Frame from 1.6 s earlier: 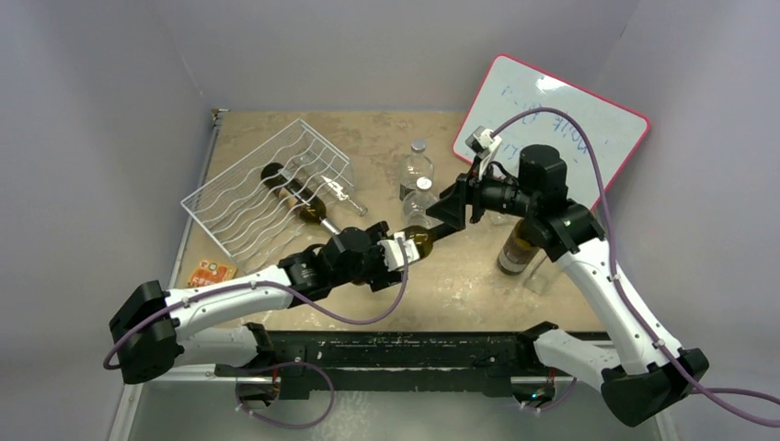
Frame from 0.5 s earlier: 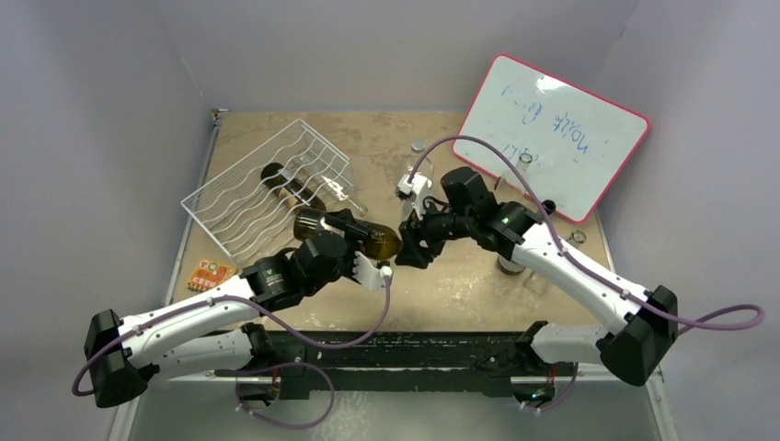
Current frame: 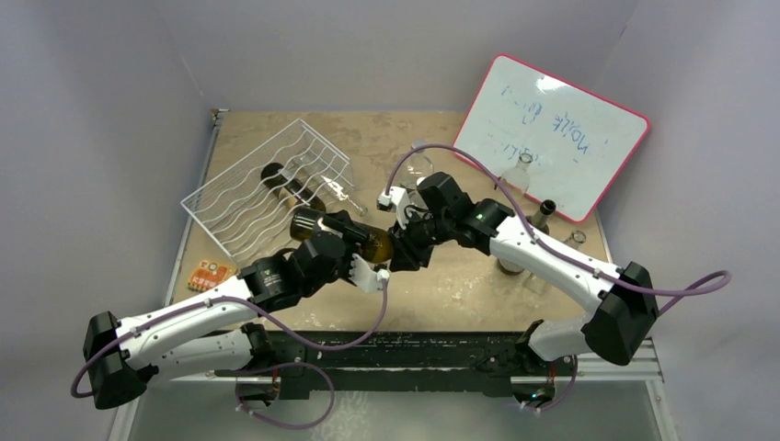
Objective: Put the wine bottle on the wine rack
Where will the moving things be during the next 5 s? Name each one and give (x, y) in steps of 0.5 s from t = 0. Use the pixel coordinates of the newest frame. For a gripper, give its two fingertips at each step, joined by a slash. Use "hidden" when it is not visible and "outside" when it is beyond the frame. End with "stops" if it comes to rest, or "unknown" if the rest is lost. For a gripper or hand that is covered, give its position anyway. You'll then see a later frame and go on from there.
dark wine bottle with white label: (350, 236) (352, 231) (355, 225) (356, 221) (343, 242) (321, 255) (303, 245) (288, 232) (271, 221) (266, 216) (265, 213)
robot's left gripper: (347, 214)/(342, 241) (346, 214)/(342, 241) (347, 205)/(347, 241) (334, 186)/(351, 225) (284, 148)/(335, 169) (293, 147)/(344, 162) (284, 148)/(336, 159) (282, 142)/(335, 152) stops
robot's right gripper: (390, 268)/(394, 259) (390, 266)/(394, 257) (396, 258)/(402, 250) (396, 258)/(402, 249) (384, 270)/(389, 262) (364, 299)/(370, 292) (341, 280)/(348, 273) (316, 267)/(323, 262) (284, 256)/(293, 252) (277, 249)/(287, 246) (266, 246)/(291, 237)

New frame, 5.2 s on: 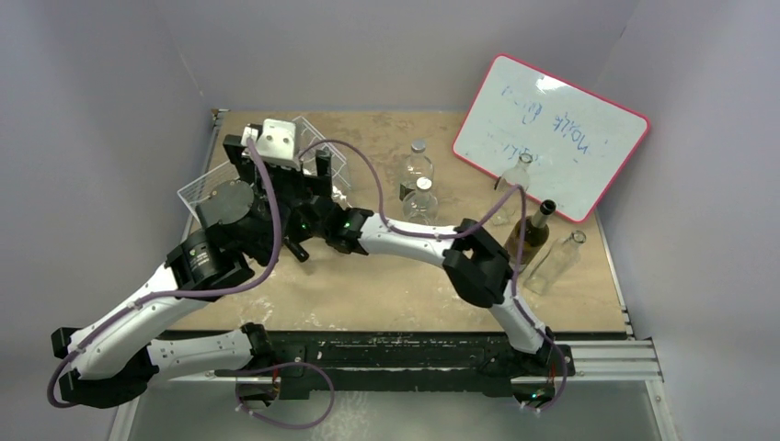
tall clear glass bottle: (509, 192) (509, 192) (509, 192) (509, 192) (509, 192) (508, 192) (500, 194) (491, 200) (475, 226) (457, 241) (442, 246)
robot's left gripper: (271, 136)/(326, 146) (240, 140)/(296, 145) (256, 151)/(310, 160) (273, 156)/(324, 169) (288, 164)/(337, 177) (290, 164)/(339, 177) (298, 168)/(346, 183) (340, 182)/(381, 203) (406, 208)/(433, 236) (425, 232)/(444, 263) (429, 241)/(440, 277)
robot's right gripper: (265, 236)/(290, 226) (318, 210)/(345, 203) (393, 155)/(424, 153) (474, 140)/(506, 145) (511, 146)/(541, 155) (519, 157)/(530, 161) (507, 157)/(519, 159) (509, 155)/(521, 156) (490, 184)/(501, 182) (472, 203)/(481, 197) (450, 217)/(457, 210)

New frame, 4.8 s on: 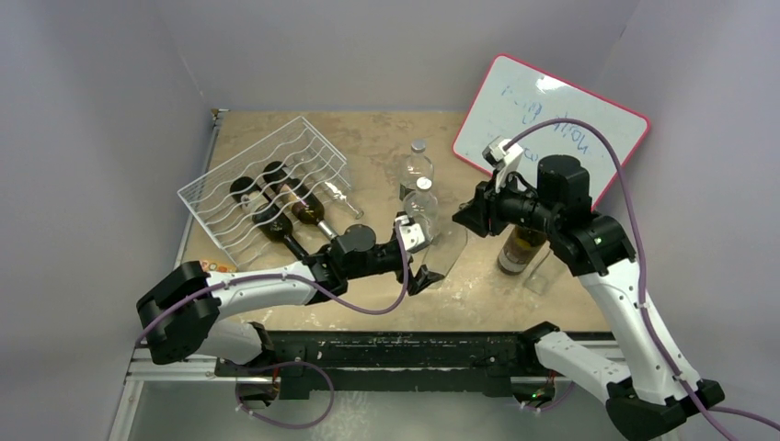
tall clear glass bottle: (446, 247) (433, 244) (419, 240) (375, 222) (347, 217) (333, 215) (333, 209) (331, 207) (331, 203) (329, 209) (308, 251)
robot's left gripper: (429, 239)/(443, 275) (433, 257)/(437, 283) (417, 242)/(424, 265) (364, 215)/(371, 238) (337, 203)/(342, 225) (337, 208)/(338, 228) (338, 203)/(339, 222) (336, 204)/(336, 224) (330, 198)/(337, 227) (283, 163)/(323, 190) (246, 126)/(295, 147)
robot's right gripper: (454, 214)/(462, 207) (444, 219)/(450, 210) (437, 220)/(450, 198) (428, 214)/(442, 192) (401, 223)/(414, 203) (379, 236)/(391, 215) (365, 244)/(374, 224) (363, 242)/(372, 226) (369, 236)/(381, 221) (368, 240)/(380, 226) (331, 279)/(342, 264)

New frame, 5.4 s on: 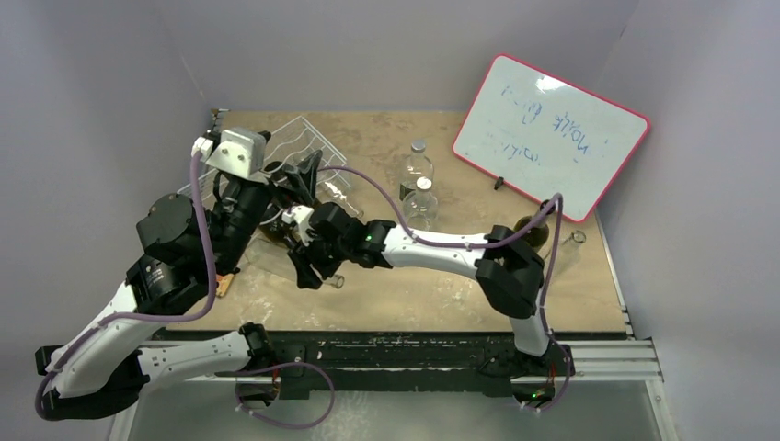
tall clear glass bottle: (280, 261) (261, 247) (251, 242) (241, 236) stops
robot's left gripper: (271, 130)/(319, 149) (259, 129)/(309, 143) (247, 131)/(298, 143) (248, 135)/(299, 147) (248, 135)/(299, 147) (245, 133)/(297, 144) (240, 129)/(292, 140) (240, 135)/(292, 145) (241, 140)/(293, 149) stops
robot's right gripper: (300, 283)/(312, 268) (281, 273)/(296, 259) (253, 258)/(269, 247) (239, 251)/(256, 241) (234, 251)/(256, 240) (236, 249)/(258, 236) (247, 229)/(267, 217) (327, 236)/(330, 235) (333, 254)/(335, 254) (332, 245)/(336, 243) (331, 239)/(335, 237)

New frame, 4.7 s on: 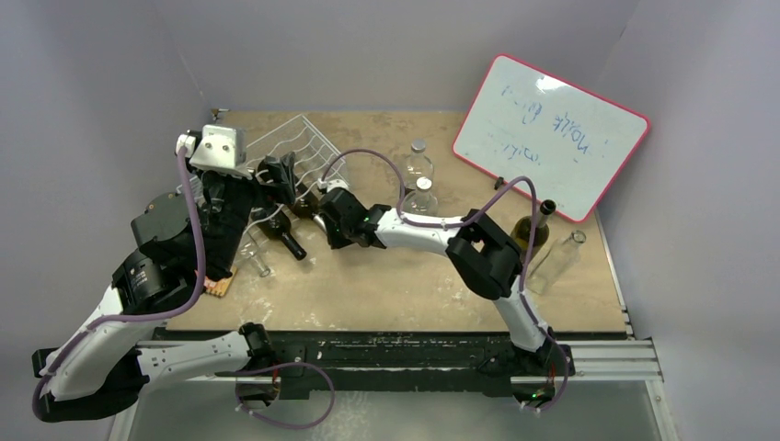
robot's left gripper: (243, 142)/(294, 151) (243, 143)/(294, 151) (244, 144)/(295, 152) (246, 146)/(297, 154) (246, 147)/(297, 155) (245, 149)/(296, 156) (254, 164)/(304, 172) (305, 189)/(348, 197) (318, 187)/(358, 188) (323, 187)/(360, 185) (311, 184)/(347, 179)
robot's right gripper: (331, 240)/(334, 239) (330, 237)/(340, 233) (354, 221)/(363, 218) (353, 220)/(361, 218) (347, 211)/(354, 209) (344, 191)/(359, 187) (389, 164)/(417, 160) (414, 179)/(438, 176) (417, 194)/(429, 191) (413, 194)/(424, 190) (403, 188)/(415, 184)

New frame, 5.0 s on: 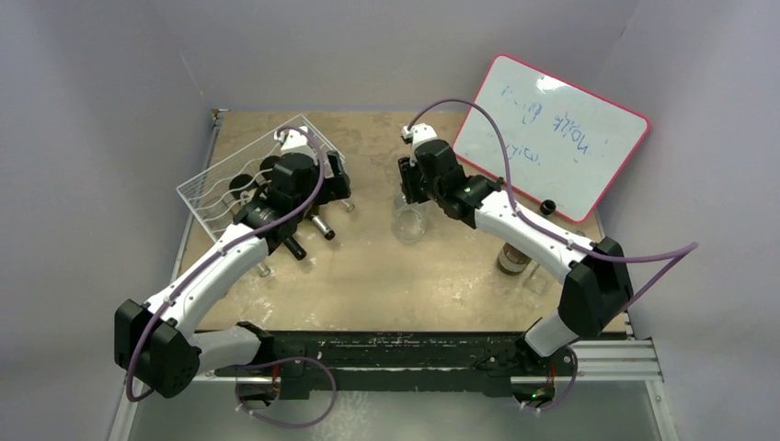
wide clear bottle with dark label: (411, 213) (399, 218) (395, 223) (393, 223) (391, 219) (390, 216) (389, 216) (388, 216) (388, 217) (389, 210) (346, 168)
robot's left gripper: (311, 184)/(347, 179) (328, 190)/(361, 184) (341, 202)/(371, 195) (343, 206)/(373, 200) (342, 208)/(372, 202) (336, 205)/(367, 200) (331, 199)/(363, 194) (329, 200)/(361, 195) (321, 188)/(354, 183) (296, 170)/(332, 163) (245, 154)/(285, 141)
robot's right gripper: (403, 188)/(414, 184) (402, 199)/(413, 195) (410, 218)/(420, 214) (413, 255)/(423, 251) (415, 271)/(425, 267) (414, 270)/(423, 265) (401, 263)/(419, 254) (403, 259)/(411, 255) (406, 256)/(414, 251) (406, 251)/(415, 246) (367, 214)/(376, 209)

